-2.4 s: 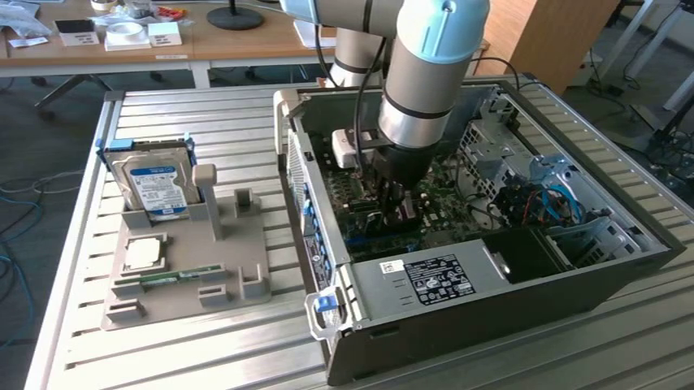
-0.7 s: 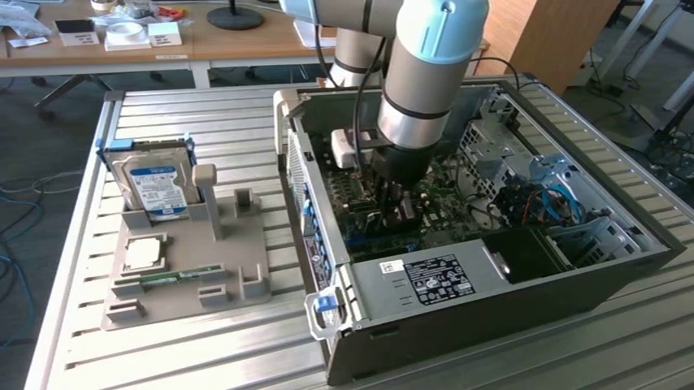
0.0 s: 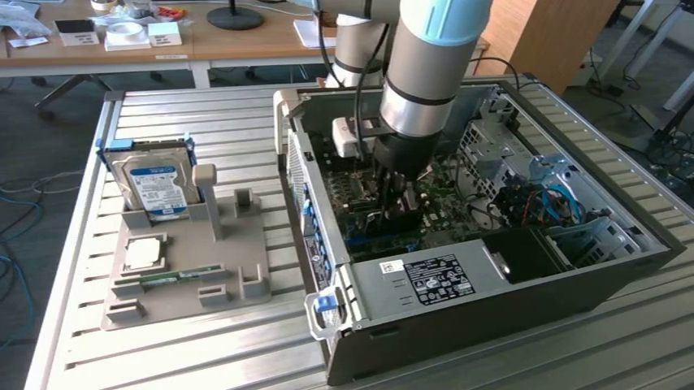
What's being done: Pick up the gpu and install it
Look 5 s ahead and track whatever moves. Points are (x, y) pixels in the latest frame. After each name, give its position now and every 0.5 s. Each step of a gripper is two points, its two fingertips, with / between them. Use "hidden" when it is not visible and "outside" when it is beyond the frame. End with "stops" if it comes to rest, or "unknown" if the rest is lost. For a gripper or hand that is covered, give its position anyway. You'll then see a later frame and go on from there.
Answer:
gripper: (380, 210)/(385, 222) (382, 204)/(387, 217) (382, 202)/(387, 215) (382, 201)/(387, 214) (383, 200)/(388, 213) (383, 198)/(388, 211) (384, 194)/(389, 207) (385, 190)/(391, 203) (387, 185)/(392, 198) stops

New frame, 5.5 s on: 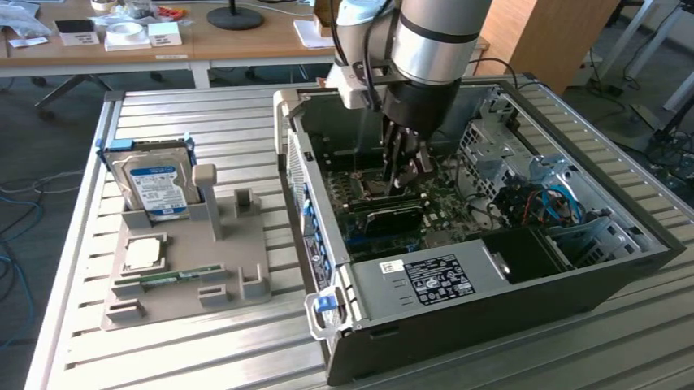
gripper: (388, 181)/(393, 194) (388, 180)/(393, 193) (389, 176)/(394, 189) (390, 171)/(396, 185) (391, 167)/(397, 180) (392, 163)/(398, 176) (392, 163)/(398, 176) (392, 163)/(398, 176) (392, 163)/(398, 176) (394, 168)/(396, 171) (395, 169)/(395, 170)

